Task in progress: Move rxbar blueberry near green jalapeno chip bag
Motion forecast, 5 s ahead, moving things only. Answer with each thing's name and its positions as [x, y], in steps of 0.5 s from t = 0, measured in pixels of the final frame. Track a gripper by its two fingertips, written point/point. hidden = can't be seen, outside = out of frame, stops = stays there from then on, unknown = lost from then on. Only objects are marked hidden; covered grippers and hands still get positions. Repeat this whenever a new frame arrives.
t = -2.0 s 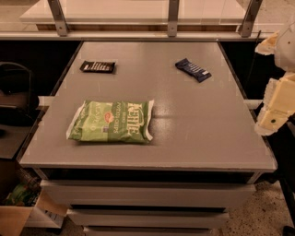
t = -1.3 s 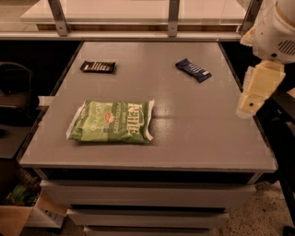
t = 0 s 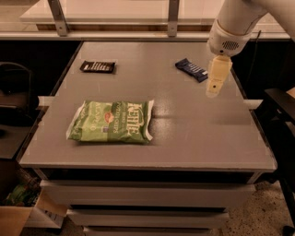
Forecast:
blue rxbar blueberry bar: [193, 71] [193, 71] [193, 71] [193, 71] [193, 71] [193, 71] [193, 71] [192, 73] [192, 77] [189, 75] [185, 71]
robot gripper with cream fingers: [211, 95]/[209, 45] [207, 94]/[207, 46] [201, 91]/[204, 48] [196, 90]/[200, 51] [192, 93]/[196, 56] [191, 93]/[196, 60] [190, 93]/[196, 62] [191, 89]/[195, 67] [193, 83]/[194, 76] [192, 79]/[193, 73] [191, 70]/[189, 66]

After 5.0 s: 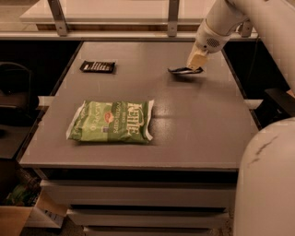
blue rxbar blueberry bar: [185, 71] [180, 75] [177, 87] stops
robot gripper with cream fingers: [191, 70]/[189, 66] [182, 66]/[179, 62] [174, 61]/[170, 58] [168, 59]/[165, 56] [168, 63]/[164, 59] [168, 68]/[165, 64] [169, 83]/[165, 64] [173, 96]/[168, 59] [177, 106]/[171, 64] [177, 106]/[172, 69] [175, 99]/[172, 77]

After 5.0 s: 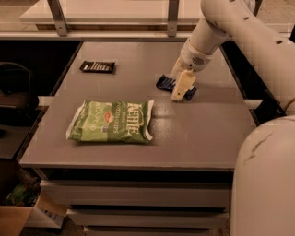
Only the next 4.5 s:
blue rxbar blueberry bar: [177, 87] [178, 87] [178, 83] [174, 73] [164, 68] [151, 70] [139, 75] [134, 81] [130, 87] [128, 91]
robot gripper with cream fingers: [175, 99]/[172, 77] [175, 93]/[172, 79] [176, 88]/[173, 74] [172, 79]/[168, 65] [162, 74]/[158, 59] [150, 77]/[144, 61] [139, 82]/[132, 66] [134, 86]/[127, 70] [131, 86]/[123, 70] [129, 86]/[121, 70]

